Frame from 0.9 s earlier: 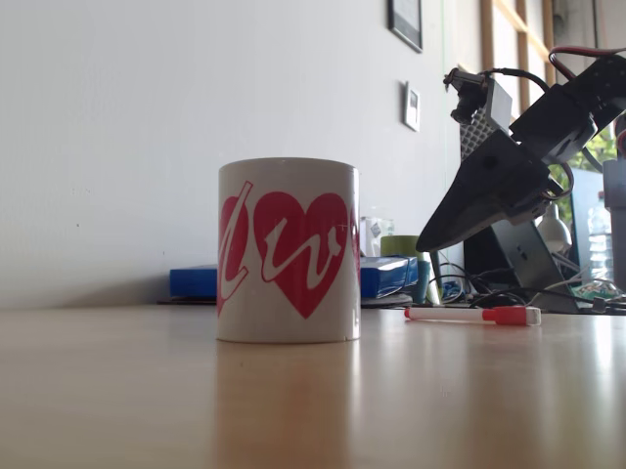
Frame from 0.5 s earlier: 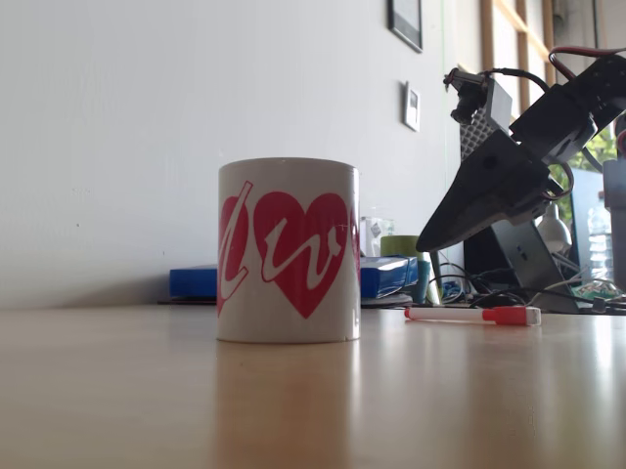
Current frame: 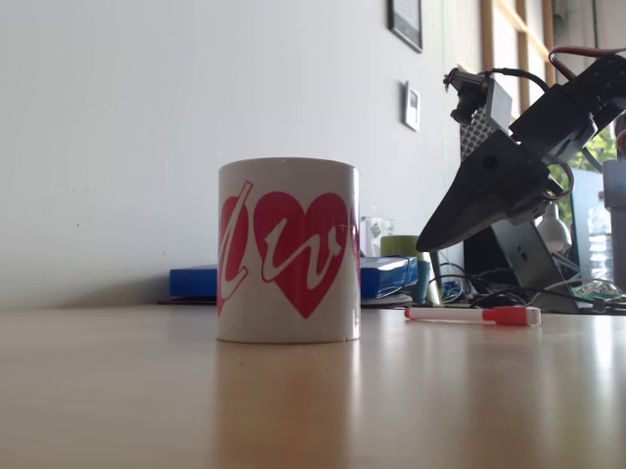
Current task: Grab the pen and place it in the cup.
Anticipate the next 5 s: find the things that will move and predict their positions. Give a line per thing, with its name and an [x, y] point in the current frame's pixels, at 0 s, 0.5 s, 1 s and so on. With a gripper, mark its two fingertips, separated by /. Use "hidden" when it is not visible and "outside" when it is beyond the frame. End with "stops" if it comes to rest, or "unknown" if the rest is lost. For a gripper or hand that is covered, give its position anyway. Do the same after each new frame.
white pen with red cap: [472, 316] [472, 316] [472, 316] [472, 316] [472, 316] [472, 316] [472, 316] [472, 316] [472, 316] [460, 316] [454, 317]
gripper: [414, 242]/[414, 242] [414, 242]/[414, 242] [414, 242]/[414, 242] [414, 242]/[414, 242] [414, 242]/[414, 242] [412, 258]/[412, 258] [390, 242]/[337, 221] [435, 300]/[345, 285] [433, 323]/[341, 319] [421, 336]/[395, 335] [420, 334]/[413, 334]

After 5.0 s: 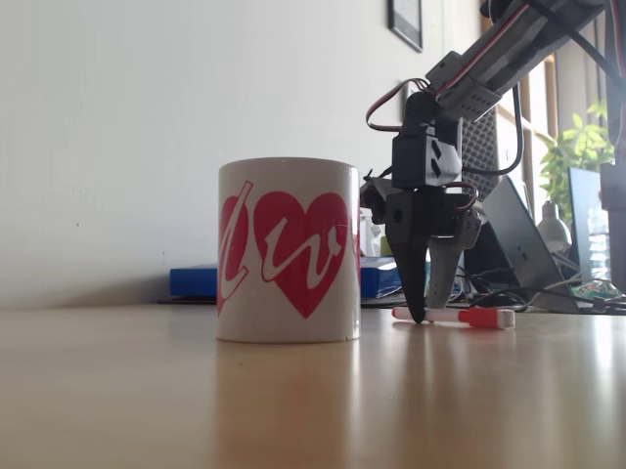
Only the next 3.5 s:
white pen with red cap: [454, 317] [471, 248] [417, 151] [363, 54] [340, 36] [334, 40] [307, 78] [302, 83]
gripper: [420, 334]/[413, 334] [425, 269]/[420, 268] [371, 109]/[367, 107] outside outside outside [270, 43]/[267, 37] [283, 59]/[280, 53]

